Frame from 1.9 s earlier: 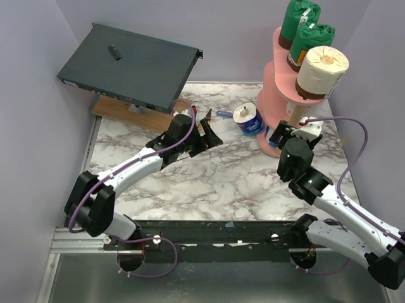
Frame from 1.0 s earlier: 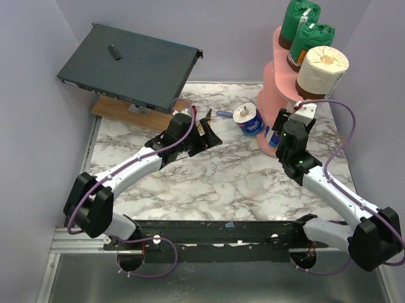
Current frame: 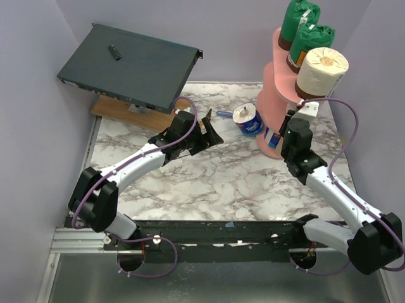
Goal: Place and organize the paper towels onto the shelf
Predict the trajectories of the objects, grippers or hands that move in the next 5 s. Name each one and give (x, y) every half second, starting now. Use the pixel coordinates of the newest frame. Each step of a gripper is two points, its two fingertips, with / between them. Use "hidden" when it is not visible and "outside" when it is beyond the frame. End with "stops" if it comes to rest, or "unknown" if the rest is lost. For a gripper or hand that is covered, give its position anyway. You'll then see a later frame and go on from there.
pink three-tier shelf: (289, 96) (285, 100) (281, 103) (278, 107) (276, 109) stops
blue-wrapped paper roll: (248, 120) (245, 121) (242, 122) (239, 123) (238, 123) (236, 123) (236, 123) (238, 123) (242, 123) (248, 121) (253, 120)
blue-wrapped paper roll: (277, 134) (273, 139) (270, 144) (266, 148) stops
cream-wrapped paper roll: (321, 74) (316, 79) (311, 84) (306, 89) (305, 91) stops
green-wrapped paper roll: (310, 49) (306, 53) (303, 57) (299, 61) (298, 63) stops
green-wrapped paper roll: (299, 25) (296, 29) (294, 32) (291, 35) stops
white dotted paper roll: (301, 107) (298, 112) (296, 117) (293, 121) (292, 123) stops
robot's left gripper: (206, 148)/(222, 141) (209, 145)/(225, 137) (207, 141)/(224, 134) (207, 133)/(224, 125) (212, 124)/(229, 117) (215, 120)/(229, 115) (221, 119)/(225, 118) (223, 117)/(224, 117) (230, 116)/(231, 116) (236, 114)/(237, 114) (247, 115)/(248, 115)
robot's right gripper: (289, 118)/(296, 120) (285, 125)/(292, 127) (277, 131)/(285, 133) (271, 134)/(279, 135) (269, 136)/(278, 138) (266, 141)/(279, 142) (276, 145)/(289, 147) (290, 148)/(306, 159) (306, 154)/(318, 168) stops

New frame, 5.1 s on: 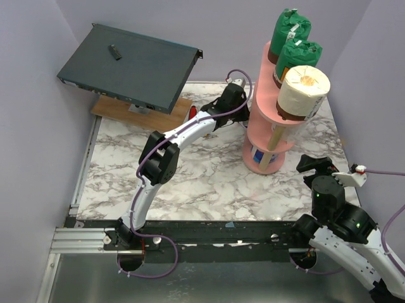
robot's left gripper: (249, 115)/(249, 115) (247, 117)/(252, 116) (241, 120)/(251, 119) (237, 114)/(249, 113) (231, 119)/(242, 117) (224, 123)/(236, 121) (223, 121)/(234, 118) (220, 123)/(232, 120) (231, 151)/(241, 157) (257, 143)/(266, 157) (275, 132)/(284, 146)
robot's right gripper: (305, 155)/(318, 169) (305, 155)/(318, 169) (305, 155)/(318, 169) (305, 155)/(318, 169) (306, 155)/(318, 170) (305, 158)/(318, 173) (307, 151)/(321, 168) (304, 150)/(319, 165) (293, 152)/(310, 163) (289, 153)/(306, 162) (286, 154)/(302, 162)

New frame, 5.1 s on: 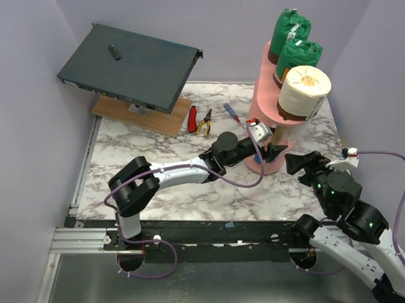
pink three-tier shelf: (276, 109) (276, 110) (273, 113) (263, 119) (254, 124) (250, 125) (247, 127) stops
blue-wrapped paper roll: (266, 151) (265, 151) (258, 154) (245, 160) (234, 164) (231, 165) (227, 166) stops
cream-wrapped paper roll: (304, 93) (302, 93) (288, 98) (266, 106) (251, 111) (244, 112) (238, 114) (236, 115) stops
green-wrapped paper roll: (297, 64) (297, 65) (292, 69) (278, 76) (267, 82) (262, 84) (258, 86) stops
green-wrapped paper roll: (289, 37) (290, 38) (291, 41) (284, 47) (276, 52) (273, 53) (270, 55) stops
white dotted paper roll: (292, 125) (291, 126) (282, 130) (265, 138) (252, 142) (243, 141) (235, 140) (234, 140) stops
white paper roll: hidden hidden hidden (286, 114) (276, 120) (272, 122) (268, 124) (268, 124) (267, 125) (265, 125) (261, 123)
robot's left gripper: (278, 130)/(287, 144) (281, 132)/(285, 137) (263, 133)/(267, 137) (241, 138)/(246, 142) (221, 143)/(226, 147) (217, 144)/(222, 148) (216, 146)/(221, 150) (215, 145)/(220, 149) (212, 145)/(217, 149) stops
robot's right gripper: (287, 154)/(303, 162) (288, 154)/(304, 161) (287, 153)/(302, 162) (285, 152)/(299, 161) (269, 148)/(277, 151) (254, 145)/(259, 146) (248, 144)/(253, 144) (275, 142)/(280, 143) (280, 142)/(285, 144) (271, 136)/(277, 138) (260, 132)/(266, 133)

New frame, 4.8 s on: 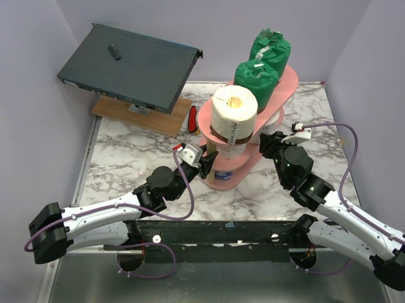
white paper roll: (263, 124) (257, 122) (252, 122) (250, 122) (249, 122) (248, 121) hidden hidden hidden hidden hidden
robot's left gripper: (211, 147)/(217, 150) (211, 147)/(217, 150) (211, 147)/(217, 150) (210, 147)/(215, 151) (210, 147)/(215, 151) (210, 148)/(215, 151) (210, 148)/(215, 152) (201, 149)/(213, 156) (175, 155)/(195, 162) (174, 160)/(194, 166) (179, 159)/(198, 165)
robot's right gripper: (263, 133)/(269, 134) (257, 131)/(263, 131) (254, 129)/(260, 129) (274, 132)/(280, 133) (266, 132)/(272, 134) (259, 128)/(264, 129) (264, 129)/(270, 130) (276, 143)/(291, 147) (275, 148)/(294, 155) (270, 140)/(281, 137) (256, 137)/(264, 131)

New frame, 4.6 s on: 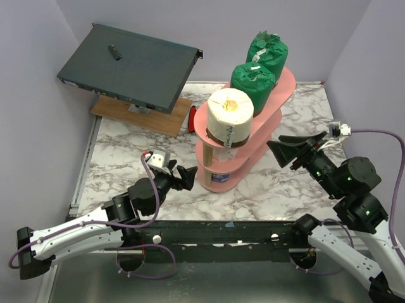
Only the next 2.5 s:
robot's right gripper: (268, 140)/(279, 136) (255, 137)/(264, 130) (250, 131)/(263, 122) (248, 126)/(263, 118) (251, 120)/(267, 115) (279, 130)/(297, 130)

